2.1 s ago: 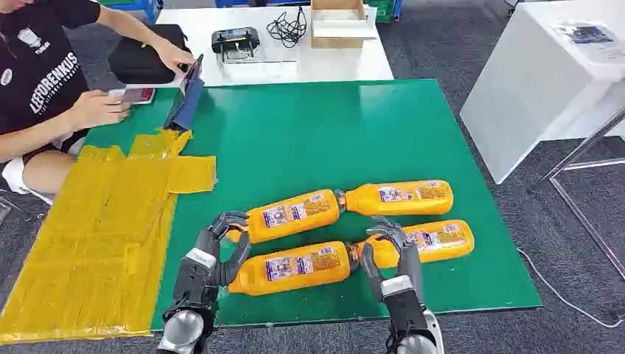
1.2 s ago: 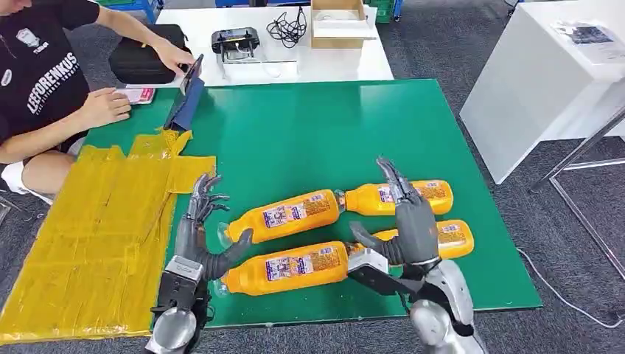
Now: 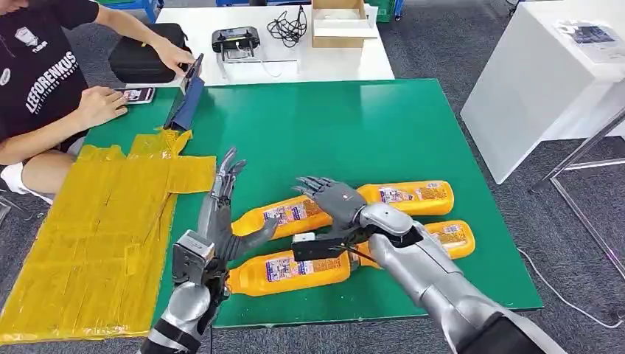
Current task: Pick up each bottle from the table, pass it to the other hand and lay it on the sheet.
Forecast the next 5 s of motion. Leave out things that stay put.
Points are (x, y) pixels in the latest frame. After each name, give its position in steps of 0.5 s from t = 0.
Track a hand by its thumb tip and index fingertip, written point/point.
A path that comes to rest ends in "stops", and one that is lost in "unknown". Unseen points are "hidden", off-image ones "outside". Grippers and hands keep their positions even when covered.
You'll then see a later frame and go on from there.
left robot hand: (274, 221)/(244, 161) (283, 224)/(255, 165) (287, 226)/(260, 165) (292, 230)/(267, 169) (294, 233)/(269, 171) (293, 234)/(269, 173) (291, 234)/(267, 174) (288, 235)/(264, 175) (286, 236)/(261, 177) (289, 241)/(267, 180) (293, 243)/(270, 183)
right robot hand: (322, 233)/(293, 188) (329, 233)/(306, 192) (334, 238)/(314, 195) (337, 236)/(313, 195) (334, 227)/(314, 198) (328, 233)/(303, 198) (328, 235)/(304, 197) (330, 236)/(308, 194) (332, 237)/(313, 192) (335, 242)/(312, 198) (334, 242)/(309, 199)
human hand on the left: (117, 91)/(128, 97) (116, 91)/(127, 97) (114, 90)/(124, 99) (115, 90)/(125, 98) (113, 91)/(123, 100) (115, 93)/(125, 101) (115, 92)/(124, 100) (114, 91)/(123, 99) (113, 90)/(122, 98) (113, 90)/(123, 99) (182, 189)/(186, 211)

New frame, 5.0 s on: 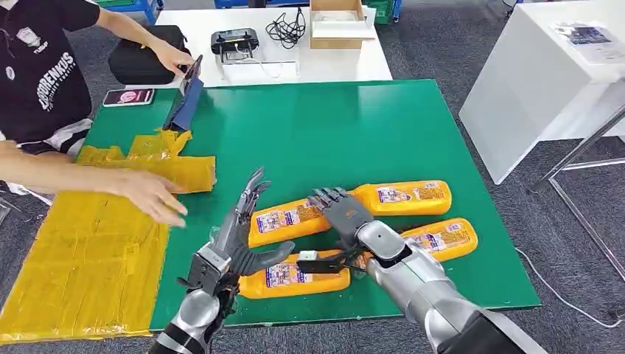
orange detergent bottle: (279, 222) (278, 228) (274, 232) (275, 232) (278, 230) (280, 231) (281, 233) (283, 237) (317, 198) (352, 159) (343, 150)
left robot hand: (293, 243)/(270, 183) (295, 246)/(272, 184) (294, 246)/(273, 183) (292, 245)/(270, 182) (288, 244)/(265, 181) (290, 246)/(268, 181) (294, 247)/(272, 181) (296, 249)/(274, 182) (289, 247)/(266, 179) (282, 244)/(258, 177) (278, 240)/(257, 174)
right robot hand: (334, 242)/(309, 199) (327, 240)/(305, 205) (320, 244)/(294, 209) (315, 246)/(288, 207) (312, 246)/(288, 202) (322, 250)/(300, 209) (322, 251)/(299, 210) (322, 253)/(302, 214) (336, 230)/(341, 190) (350, 207)/(380, 165) (339, 205)/(377, 159)
human hand on the left: (182, 189)/(186, 211) (207, 233)/(221, 229) (164, 171)/(170, 172) (154, 146)/(162, 156) (180, 171)/(191, 186) (125, 133)/(132, 140) (118, 137)/(126, 143) (120, 137)/(128, 144) (120, 120)/(129, 125) (119, 103)/(131, 105) (120, 92)/(132, 93)

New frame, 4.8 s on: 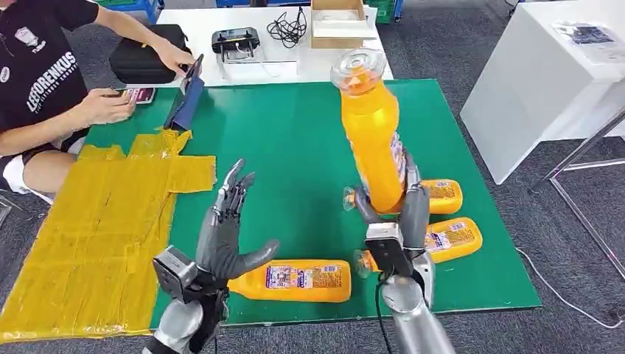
orange detergent bottle: (372, 136) (300, 171) (243, 199) (217, 175) (162, 195) (152, 202) (156, 202) (153, 187) (141, 150) (129, 112) (122, 90)
orange detergent bottle: (287, 281) (287, 281) (287, 281) (284, 281) (284, 281) (285, 273) (286, 262) (288, 247) (292, 223) (296, 199) (280, 189)
left robot hand: (277, 243)/(253, 175) (279, 236)/(263, 172) (281, 232)/(272, 175) (239, 198)/(241, 148) (186, 207)/(187, 169) (191, 200)/(180, 159) (209, 186)/(185, 138) (226, 183)/(196, 131) (238, 198)/(216, 145) (250, 212)/(236, 160) (264, 225)/(266, 167)
right robot hand: (358, 193)/(403, 151) (311, 224)/(337, 171) (273, 250)/(285, 186) (284, 260)/(301, 192) (298, 289)/(290, 226) (305, 290)/(292, 234) (311, 284)/(299, 235) (315, 273)/(309, 228) (317, 257)/(323, 211) (318, 241)/(337, 193) (307, 235)/(328, 183)
human hand on the left: (119, 93)/(132, 94) (122, 91)/(133, 93) (124, 89)/(133, 93) (118, 91)/(127, 97) (122, 89)/(133, 92) (123, 91)/(134, 93) (122, 94)/(134, 97) (122, 97)/(136, 102) (120, 100)/(142, 108) (119, 104)/(149, 113) (113, 98)/(138, 109)

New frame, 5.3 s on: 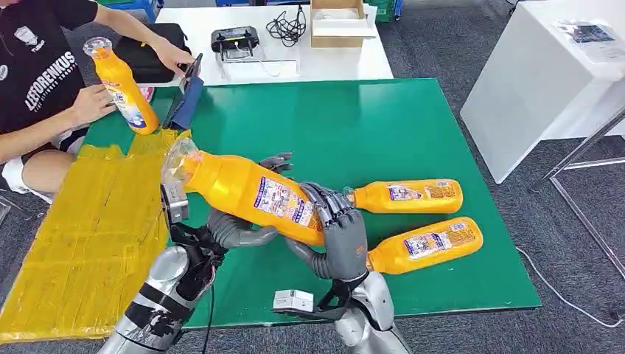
orange detergent bottle: (252, 195) (246, 195) (227, 168) (203, 178) (204, 181) (211, 181) (215, 185) (215, 192) stops
orange detergent bottle: (405, 197) (405, 197) (405, 197) (405, 197) (405, 197) (405, 197) (405, 197) (405, 197) (407, 196) (415, 196) (420, 195)
orange detergent bottle: (422, 246) (422, 246) (422, 246) (422, 246) (422, 246) (422, 246) (422, 247) (422, 247) (424, 252) (432, 266) (432, 264)
left robot hand: (275, 231)/(292, 165) (274, 225)/(285, 176) (237, 192)/(248, 142) (210, 197)/(211, 155) (211, 198)/(207, 158) (218, 198)/(211, 158) (227, 194)/(214, 151) (239, 184)/(215, 131) (252, 180)/(217, 117) (267, 194)/(227, 128) (276, 203)/(235, 137)
right robot hand: (288, 240)/(302, 185) (278, 240)/(295, 185) (323, 232)/(360, 169) (394, 200)/(426, 136) (420, 199)/(445, 135) (435, 206)/(453, 142) (443, 211)/(452, 150) (439, 213)/(438, 160) (438, 216)/(428, 172) (445, 220)/(436, 183) (451, 215)/(441, 182)
human hand on the left: (106, 86)/(117, 97) (104, 83)/(118, 97) (106, 89)/(120, 101) (106, 88)/(122, 102) (106, 88)/(122, 103) (106, 88)/(122, 103) (106, 88)/(122, 103) (106, 88)/(122, 103) (106, 88)/(122, 102) (107, 87)/(123, 102) (111, 109)/(123, 122)

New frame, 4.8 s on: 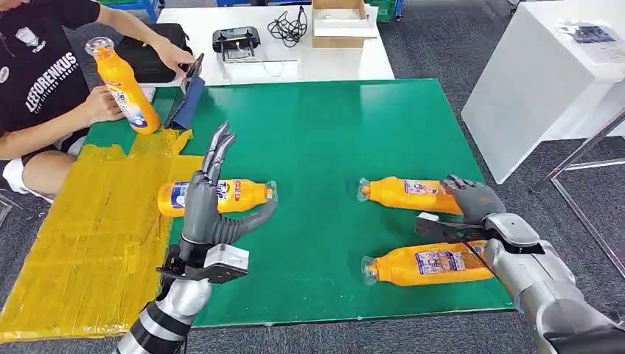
orange detergent bottle: (215, 197) (217, 198) (156, 185) (96, 172) (91, 138) (86, 104) stops
orange detergent bottle: (420, 196) (420, 195) (421, 193) (423, 191) (422, 187) (422, 184) (423, 187) (424, 188) (424, 188) (424, 187) (423, 182)
left robot hand: (274, 201)/(234, 136) (277, 205)/(236, 138) (272, 206)/(227, 140) (267, 207)/(218, 142) (271, 206)/(224, 139) (274, 204)/(229, 136) (275, 205)/(229, 136) (277, 206)/(231, 137) (278, 208)/(233, 138) (278, 210)/(233, 141) (275, 213)/(229, 146)
right robot hand: (450, 221)/(441, 183) (452, 206)/(441, 182) (449, 210)/(439, 174) (446, 213)/(436, 166) (451, 219)/(442, 173) (456, 225)/(448, 179) (451, 222)/(444, 178) (452, 215)/(445, 180) (453, 207)/(447, 182) (451, 201)/(441, 181) (444, 197)/(424, 175)
human hand on the left: (107, 87)/(123, 102) (115, 141)/(124, 154) (92, 141)/(98, 166) (69, 141)/(71, 179) (81, 133)/(93, 161) (92, 126)/(115, 143) (93, 101)/(117, 104) (98, 95)/(119, 98) (103, 93)/(122, 100) stops

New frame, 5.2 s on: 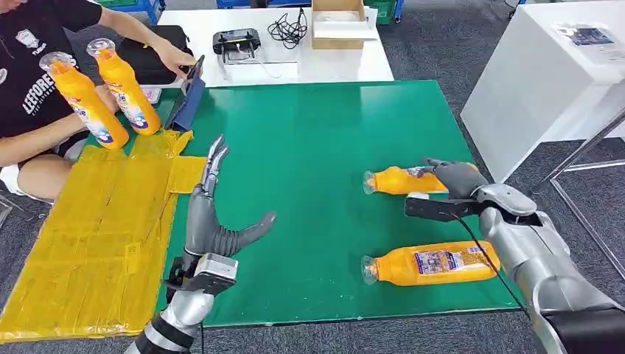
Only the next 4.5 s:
left robot hand: (273, 214)/(228, 148) (259, 212)/(206, 151) (264, 209)/(212, 144) (275, 210)/(227, 143) (286, 218)/(246, 150) (285, 222)/(246, 155) (278, 220)/(237, 154) (271, 219)/(229, 153) (269, 217)/(224, 152) (267, 216)/(222, 151)
right robot hand: (441, 196)/(417, 173) (439, 164)/(423, 111) (453, 188)/(443, 148) (461, 209)/(456, 174) (460, 221)/(455, 180) (453, 215)/(447, 169) (440, 196)/(436, 143) (429, 180)/(427, 123) (431, 180)/(430, 124) (430, 184)/(427, 131)
human hand on the left: (103, 87)/(121, 100) (104, 86)/(121, 99) (104, 86)/(121, 99) (105, 88)/(121, 100) (104, 88)/(119, 99) (102, 101)/(114, 111) (108, 139)/(115, 148) (118, 171)/(123, 179) (149, 175)/(158, 184) (293, 163)/(306, 183)
human hand on the right: (186, 77)/(197, 63) (186, 77)/(197, 63) (185, 77)/(197, 63) (185, 76)/(196, 63) (185, 76)/(196, 63) (185, 75)/(197, 62) (186, 71)/(198, 62) (187, 68)/(198, 62) stops

